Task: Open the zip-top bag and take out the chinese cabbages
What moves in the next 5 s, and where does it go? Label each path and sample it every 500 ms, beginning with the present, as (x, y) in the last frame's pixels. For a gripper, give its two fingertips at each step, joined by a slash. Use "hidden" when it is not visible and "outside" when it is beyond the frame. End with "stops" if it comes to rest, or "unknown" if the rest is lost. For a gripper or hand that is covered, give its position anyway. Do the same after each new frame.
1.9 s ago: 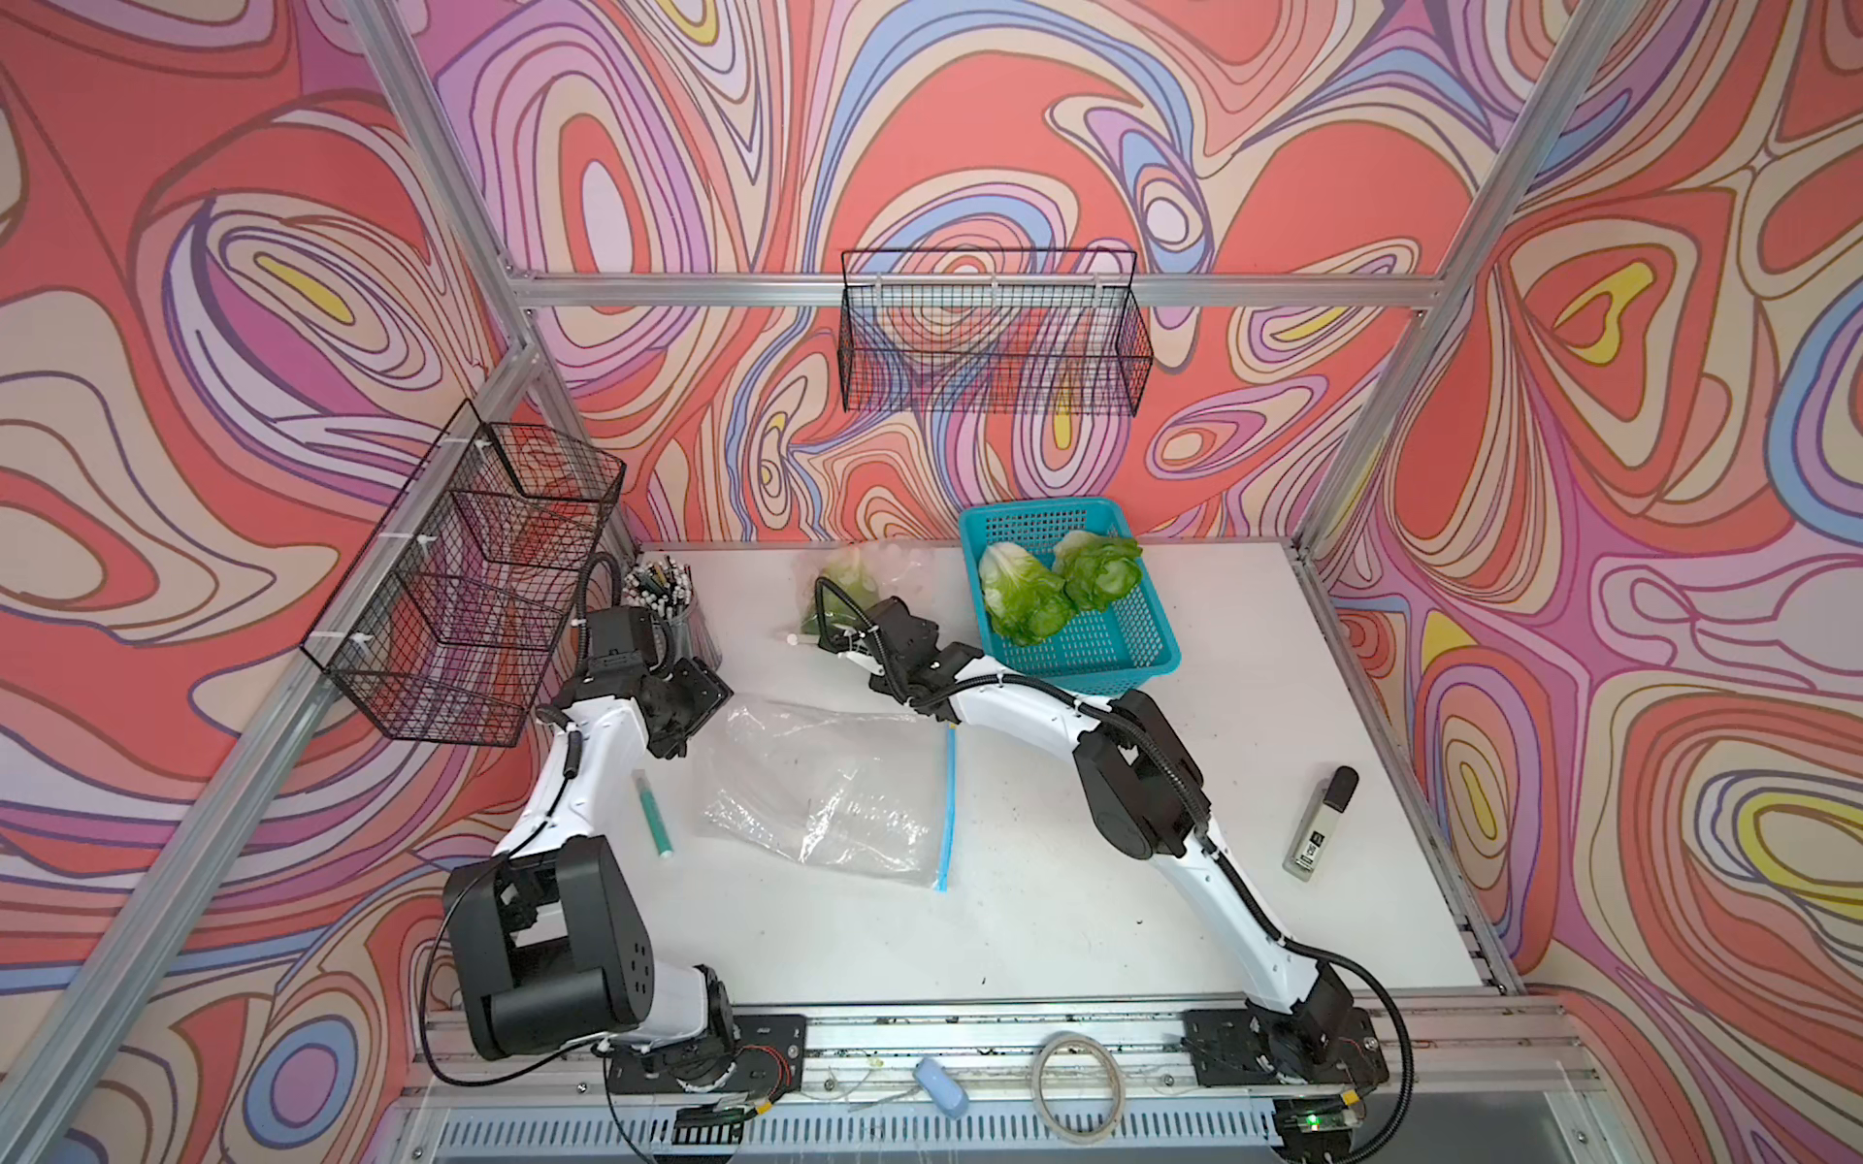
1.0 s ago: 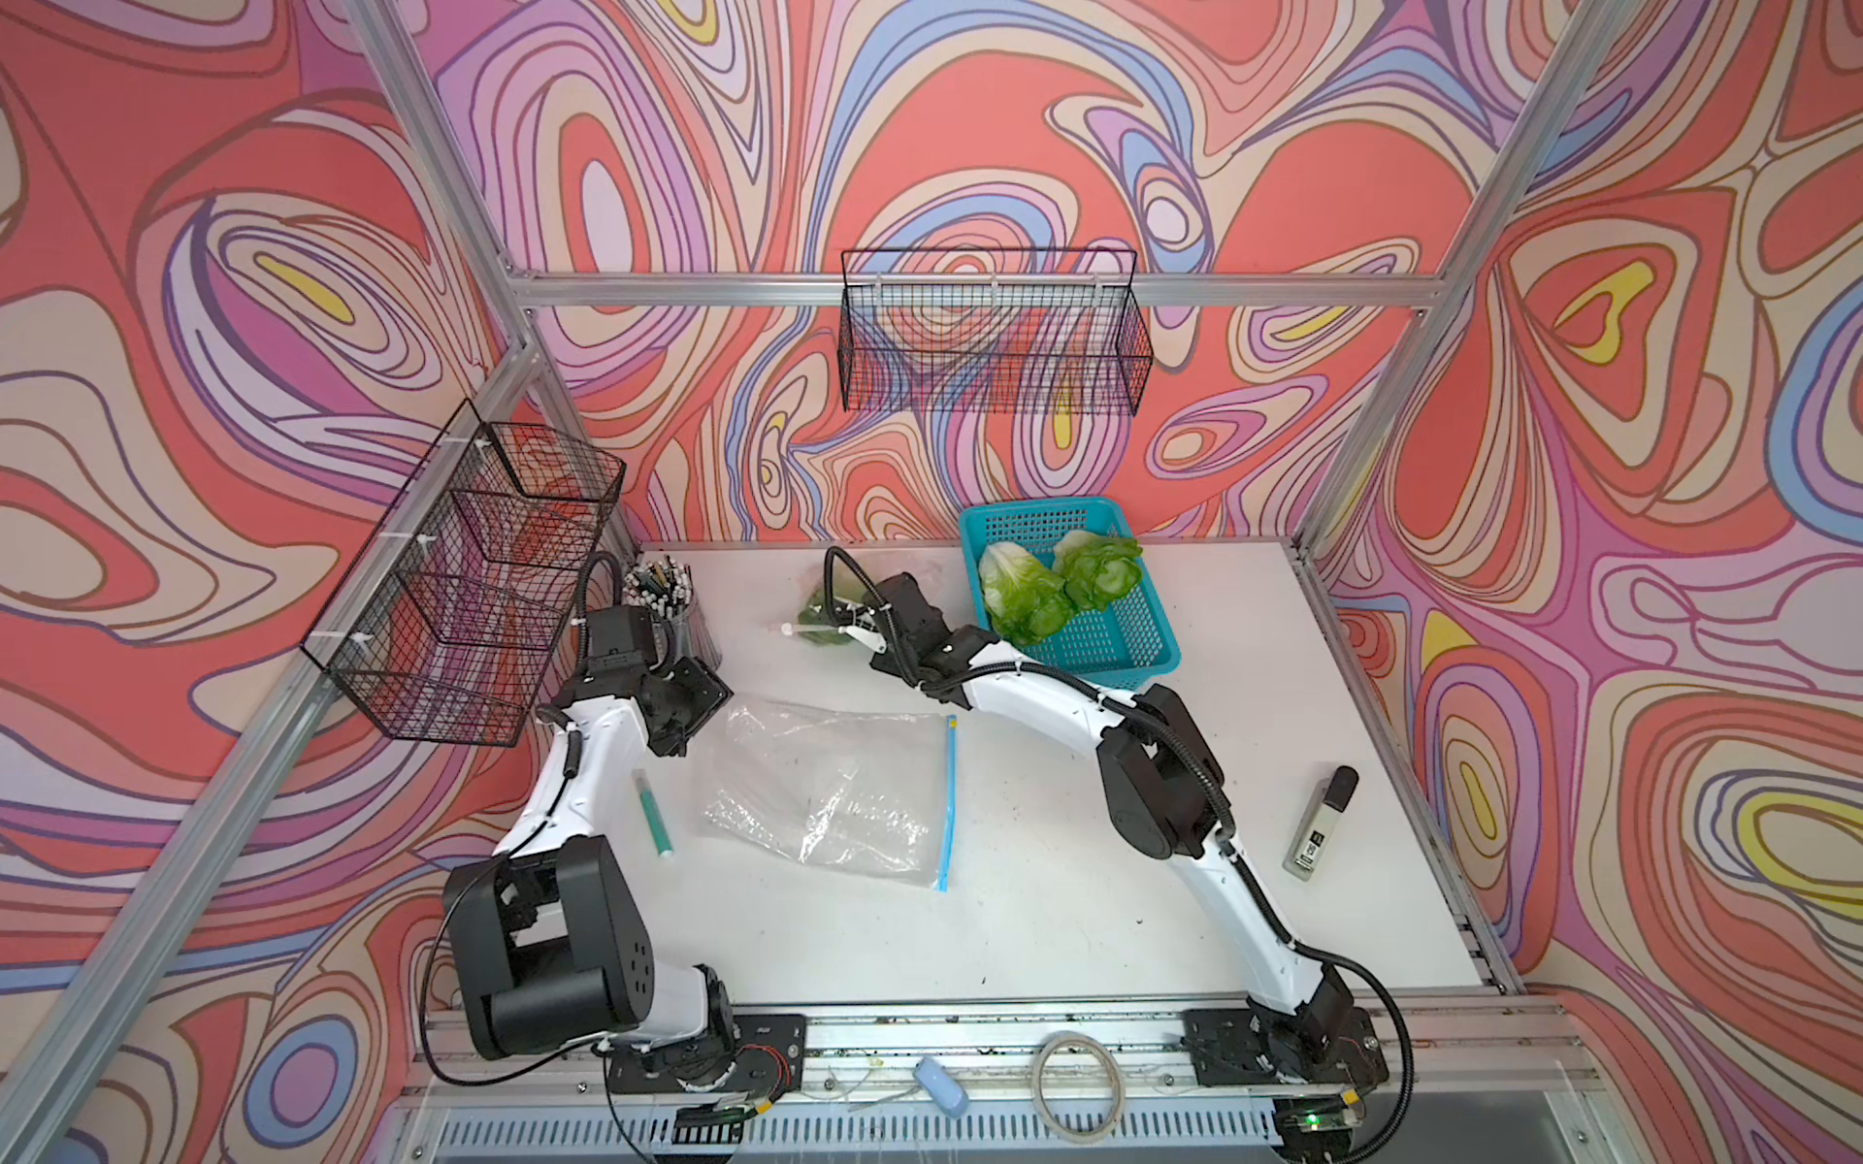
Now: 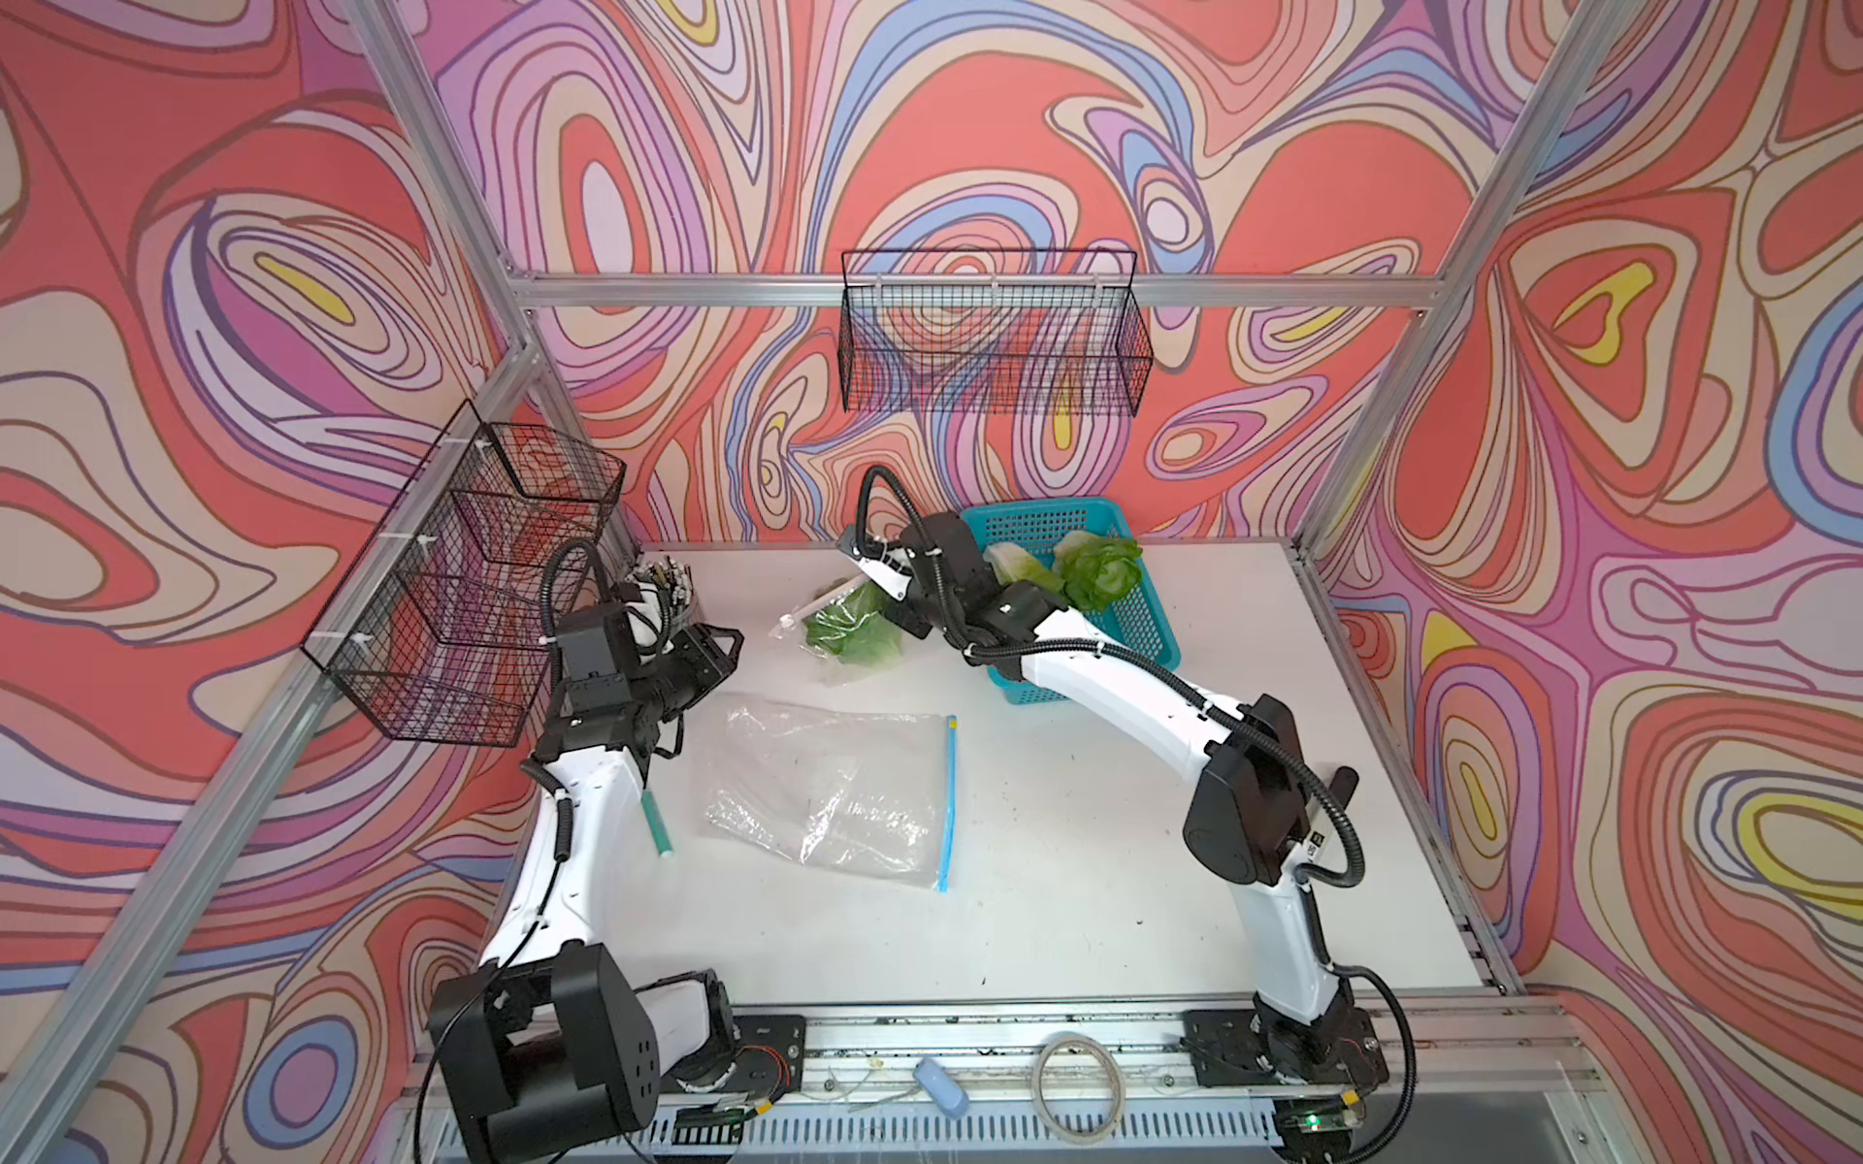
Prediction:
clear bag with pink zip: (847, 623) (844, 617) (837, 699) (845, 727) (856, 728) (864, 725) (867, 725) (871, 725) stops
green chinese cabbage: (853, 629) (850, 620) (850, 695) (857, 726) (866, 726) (873, 722) stops
robot's left gripper: (720, 653)/(740, 635) (733, 616)/(752, 607) (741, 608)/(758, 605) (752, 620)/(769, 619) (777, 676)/(799, 680) (775, 691)/(797, 694) (787, 701)/(804, 704) (798, 705)/(812, 708) (807, 707)/(812, 708) stops
robot's right gripper: (893, 569)/(893, 569) (889, 560)/(889, 560) (888, 630)/(888, 630) (908, 697)/(908, 697) (919, 688)/(919, 688) (928, 686)/(928, 686) stops

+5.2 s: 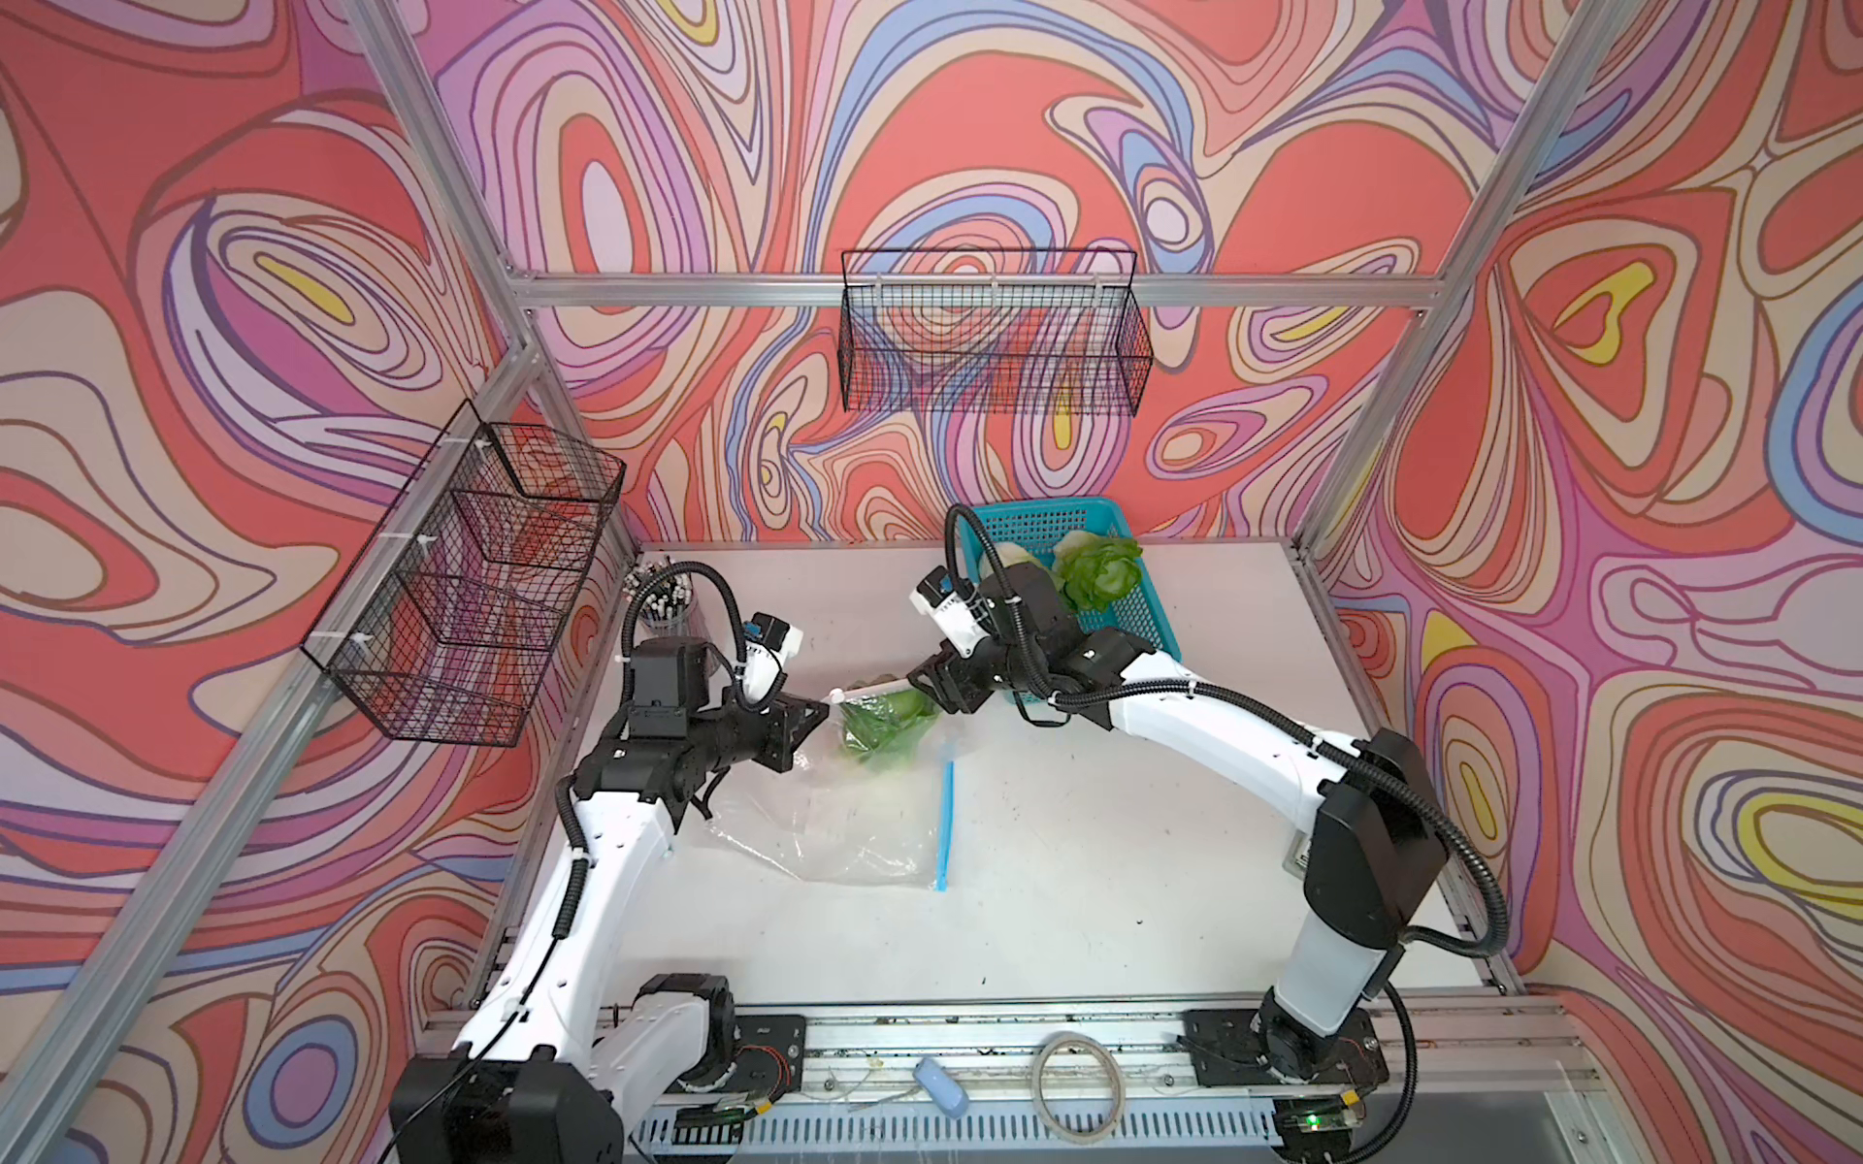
robot's right gripper: (911, 678)/(941, 650) (862, 674)/(872, 645) (851, 695)/(855, 675) (847, 700)/(849, 682) (842, 703)/(843, 692) (840, 698)/(840, 696) (839, 700)/(840, 694) (839, 701)/(840, 694) (840, 702)/(840, 700) (843, 699)/(843, 697) (876, 688)/(876, 686)

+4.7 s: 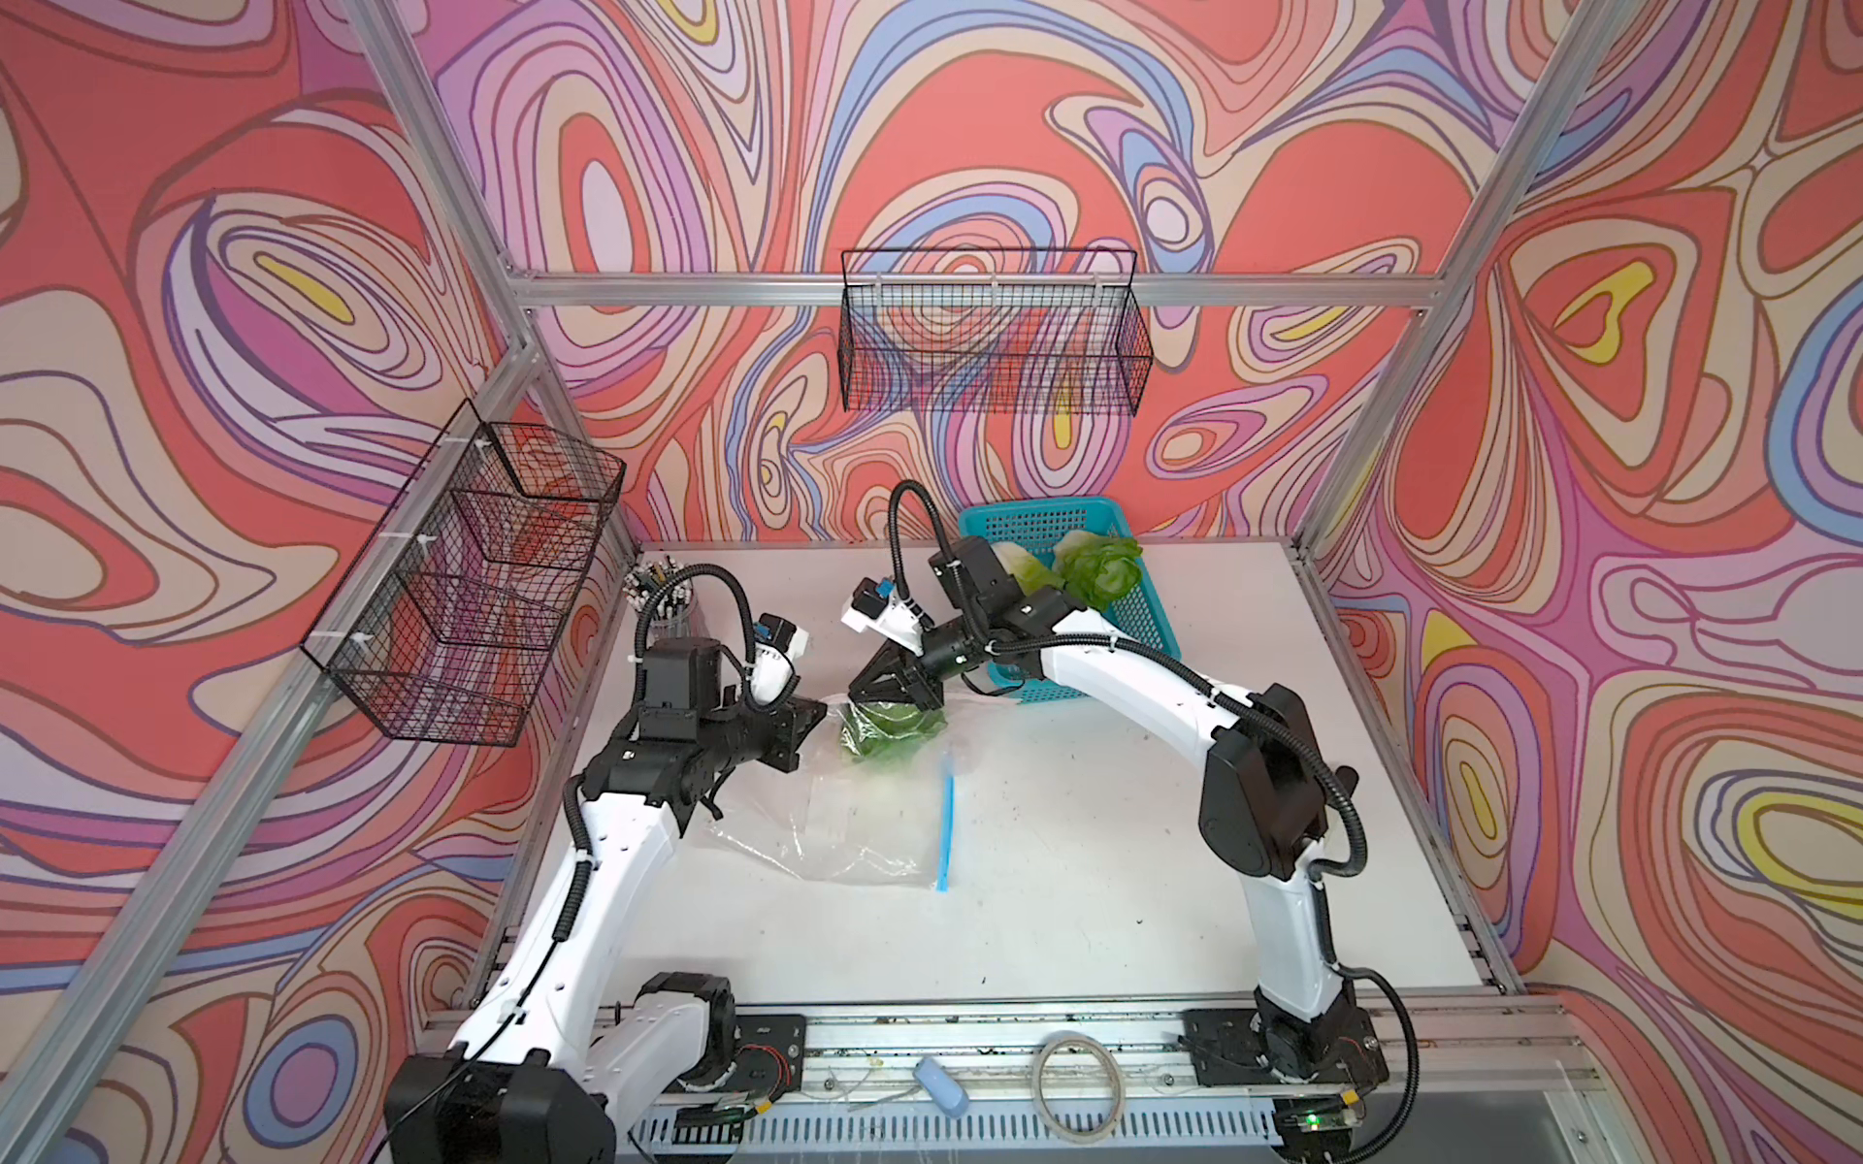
clear bag with pink zip: (891, 730) (882, 726) (874, 723) (869, 720) (867, 719) (866, 707) (870, 697) (884, 706) (890, 712) stops
green chinese cabbage: (891, 725) (882, 720) (872, 719) (862, 719) (859, 719) (853, 715) (862, 709) (888, 707) (896, 707) (894, 712) (891, 722)
robot's left gripper: (822, 709)/(822, 709) (811, 703)/(812, 703) (796, 696)/(796, 696) (783, 695)/(783, 695) (781, 694)/(781, 694) (794, 693)/(794, 693) (812, 699)/(812, 699) (852, 716)/(852, 716) stops
robot's right gripper: (854, 695)/(855, 694) (890, 685)/(890, 684) (935, 671)/(935, 670) (971, 665)/(972, 663) (977, 667)/(978, 666) (963, 649)/(964, 647) (936, 634)/(936, 634) (937, 626)/(956, 614) (938, 601)/(960, 587) (900, 680)/(911, 670) (878, 703)/(900, 681)

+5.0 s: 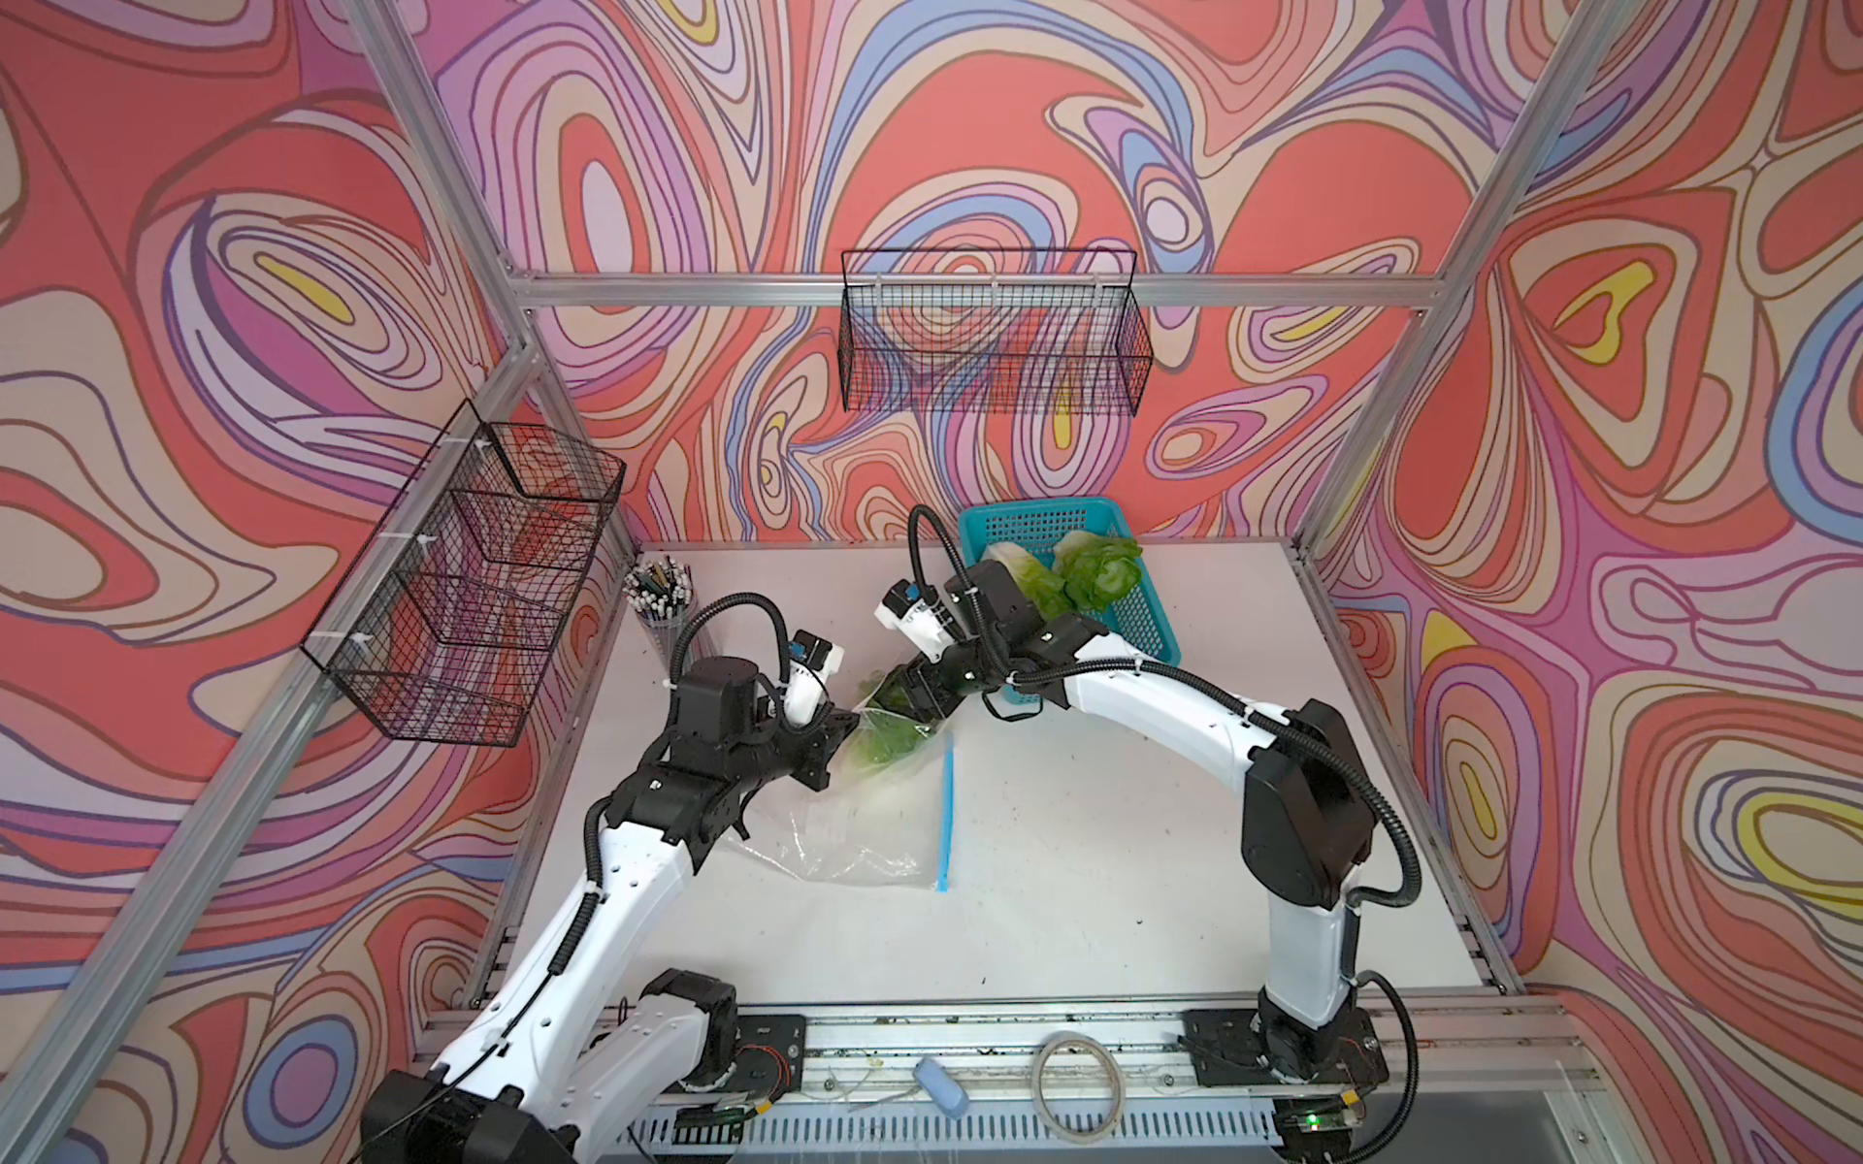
clear bag with pink zip: (885, 725) (885, 725) (885, 720) (883, 712) (875, 704) (865, 696) (865, 698) (859, 696) stops
green chinese cabbage: (891, 722) (891, 724) (893, 718) (898, 704) (898, 696) (897, 690) (897, 694) (889, 693) stops
robot's left gripper: (857, 719)/(857, 719) (857, 719)/(857, 719) (851, 714)/(859, 718) (824, 698)/(862, 713) (801, 686)/(849, 703) (769, 656)/(804, 642) (800, 670)/(822, 639) (814, 686)/(828, 646) (829, 669)/(822, 633) (823, 637)/(823, 637) (817, 631)/(817, 631)

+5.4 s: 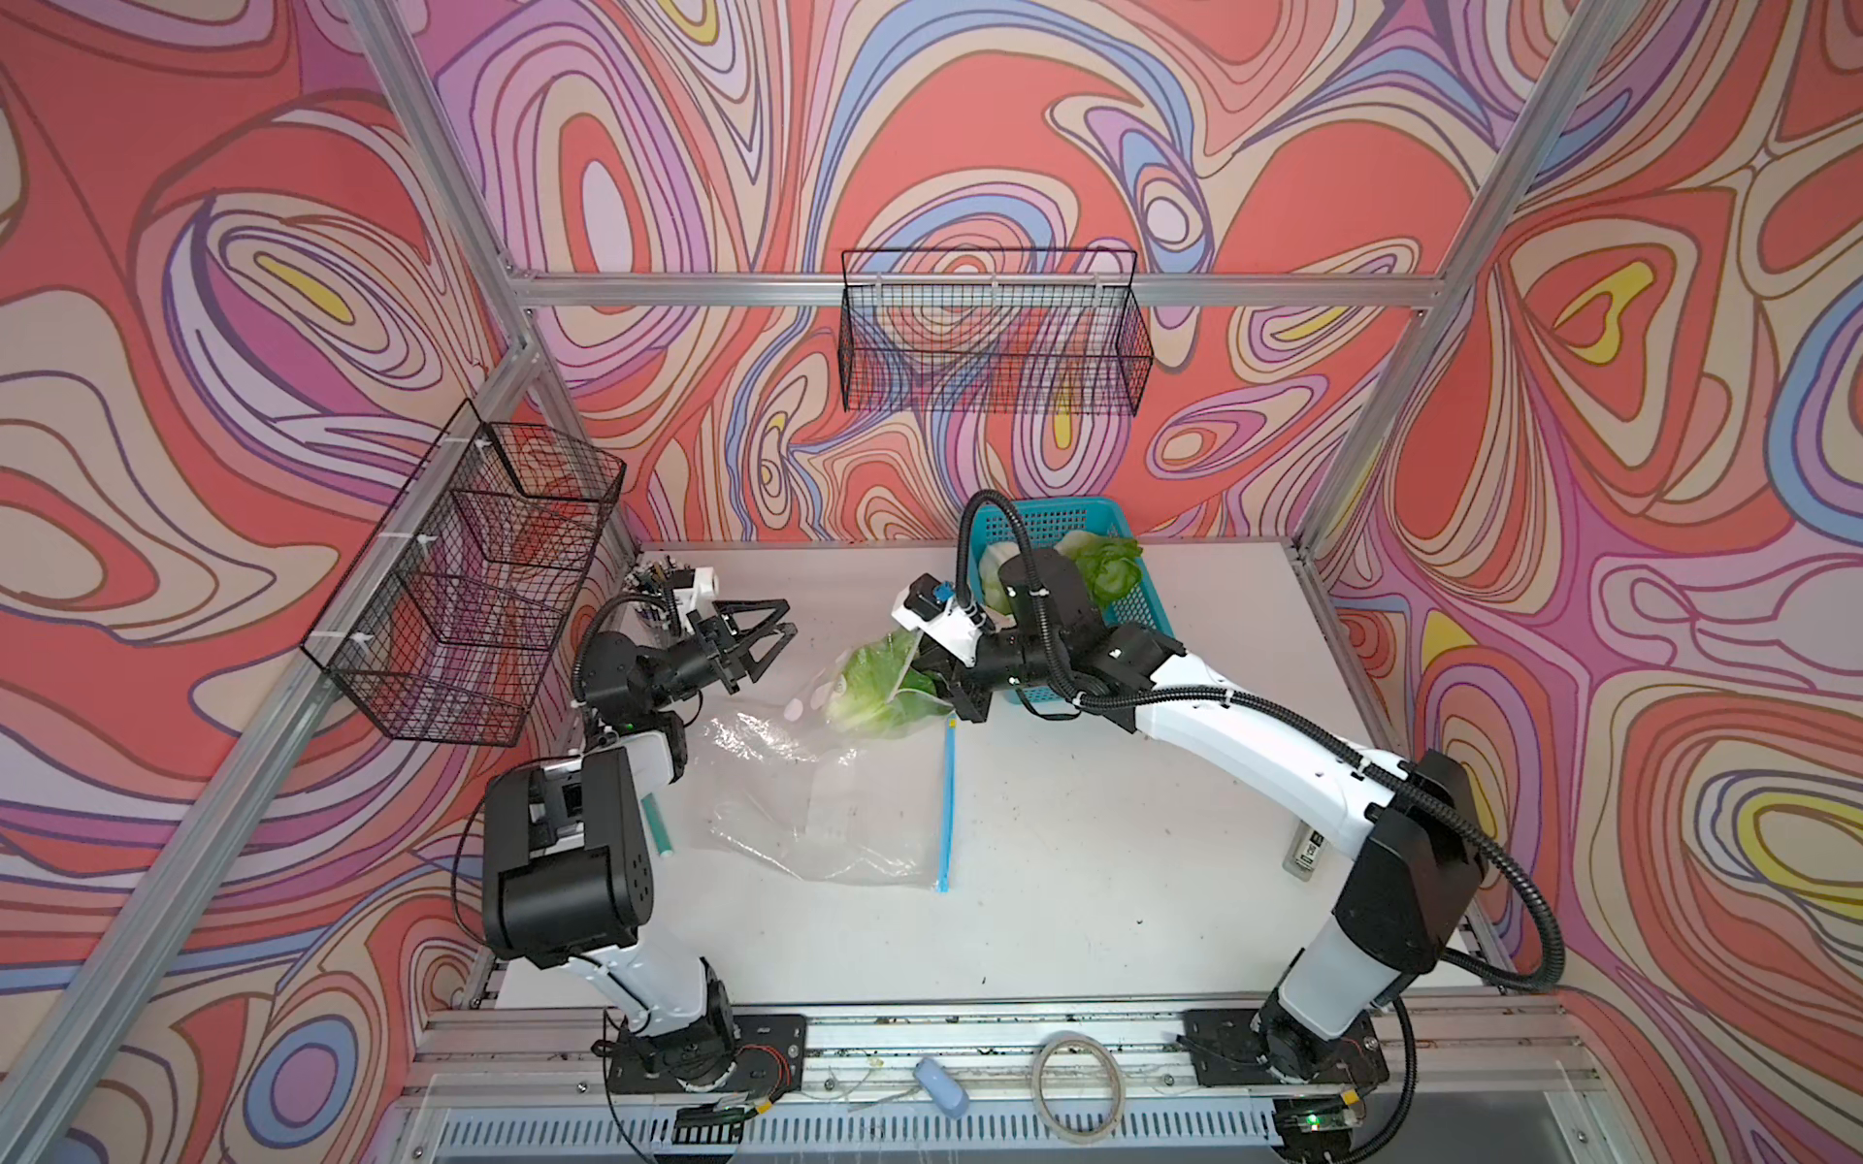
green chinese cabbage: (885, 684) (891, 669) (893, 655) (889, 650) (878, 657) (878, 654) (870, 652) (867, 657) (873, 655) (879, 652) (911, 646)
robot's left gripper: (796, 629)/(789, 608) (736, 606)/(756, 587) (768, 691)/(792, 659) (793, 689)/(804, 659) (796, 666)/(799, 654) (798, 687)/(805, 654) (804, 676)/(797, 636) (803, 656)/(796, 629) (806, 645)/(806, 645) (788, 639)/(788, 639) (779, 653)/(779, 653)
robot's right gripper: (897, 675)/(897, 675) (903, 658)/(903, 658) (906, 647)/(906, 647) (900, 639)/(900, 639) (890, 653)/(890, 653) (891, 645)/(891, 645) (884, 637)/(884, 637) (876, 654)/(876, 654) (876, 651)/(876, 651) (894, 648)/(894, 648) (920, 646)/(920, 646)

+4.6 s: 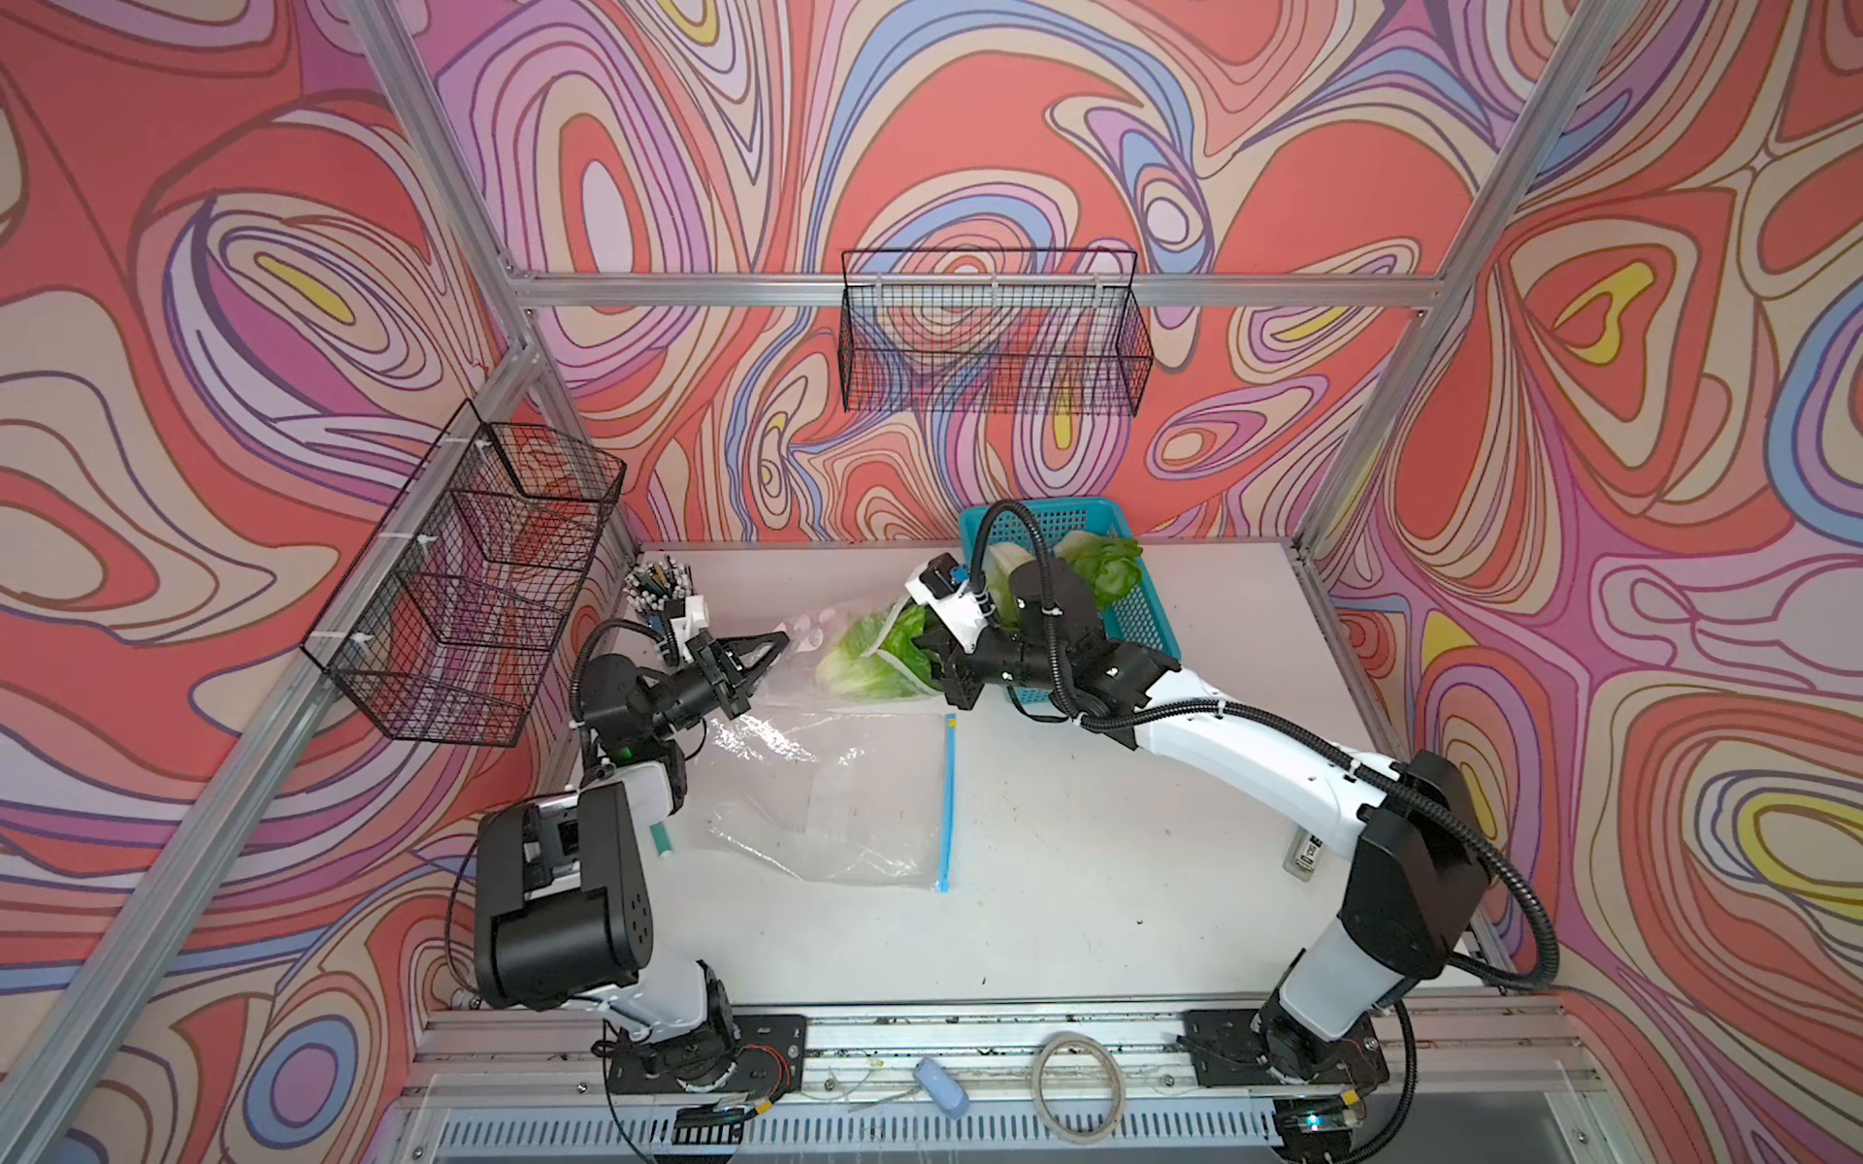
clear bag with pink zip: (847, 655) (849, 662) (843, 670) (841, 680) (831, 698) (829, 733) (833, 751) stops
green chinese cabbage: (882, 652) (916, 645) (937, 641) (960, 629) (989, 614) (1012, 605) (1036, 598) (1061, 594) (1077, 599) (1086, 608) (1074, 615)
robot's left gripper: (787, 640)/(787, 640) (780, 660)/(780, 660) (773, 680)/(773, 680) (766, 683)/(766, 683) (762, 682)/(762, 682) (751, 698)/(771, 669) stops
robot's right gripper: (897, 647)/(897, 647) (925, 644)/(925, 644) (949, 639)/(949, 639) (978, 623)/(978, 623) (1005, 611)/(1005, 611) (1025, 605)/(1025, 605) (1050, 599)/(1050, 599) (1078, 589)/(1078, 589) (1091, 597)/(1091, 597) (1098, 607)/(1098, 607) (1087, 613)/(1087, 613)

